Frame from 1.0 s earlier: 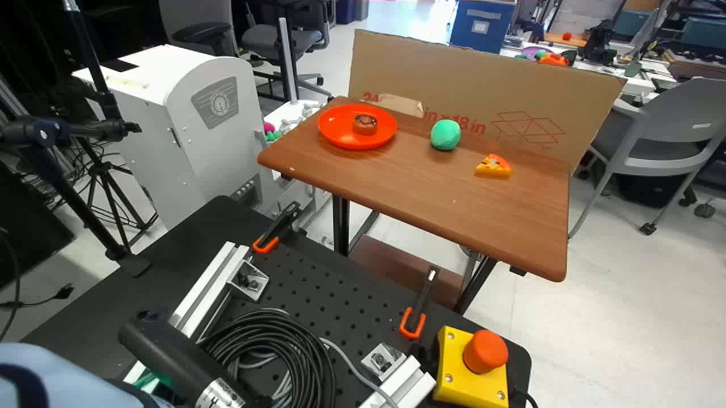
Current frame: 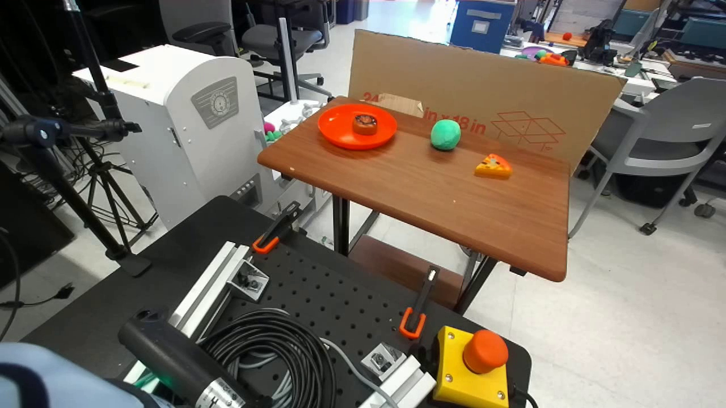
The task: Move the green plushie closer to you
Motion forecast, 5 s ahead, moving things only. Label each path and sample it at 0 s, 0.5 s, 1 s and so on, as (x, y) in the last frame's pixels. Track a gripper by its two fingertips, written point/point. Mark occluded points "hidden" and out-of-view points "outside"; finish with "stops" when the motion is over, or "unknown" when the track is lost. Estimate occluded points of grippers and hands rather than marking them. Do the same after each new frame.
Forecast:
green plushie: (446, 135) (446, 135) (446, 135) (446, 135) (446, 135) (446, 135) (446, 135) (442, 139) (435, 145) (428, 151) (430, 174)
gripper: outside outside outside (508, 41)/(478, 25) (480, 95)/(457, 79) (468, 114)/(448, 100) (464, 129)/(445, 115) (445, 136)/(432, 125) (441, 127)/(435, 123) (432, 149)/(424, 147) (433, 183)/(425, 179)

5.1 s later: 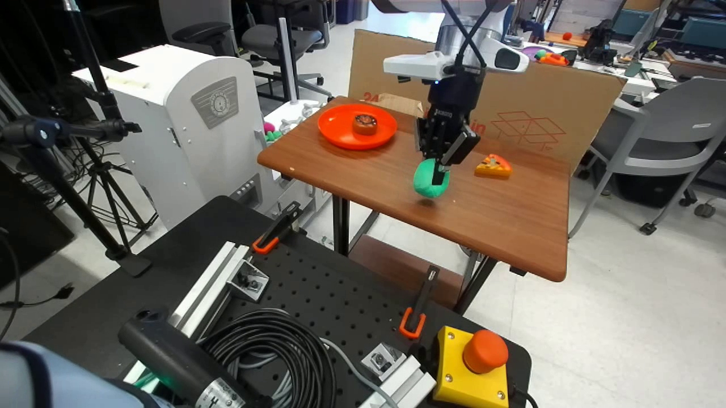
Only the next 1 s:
green plushie: (431, 178) (434, 188) (432, 194)
gripper: (435, 184)/(428, 180) (447, 195)/(425, 183) (444, 181)/(412, 163)

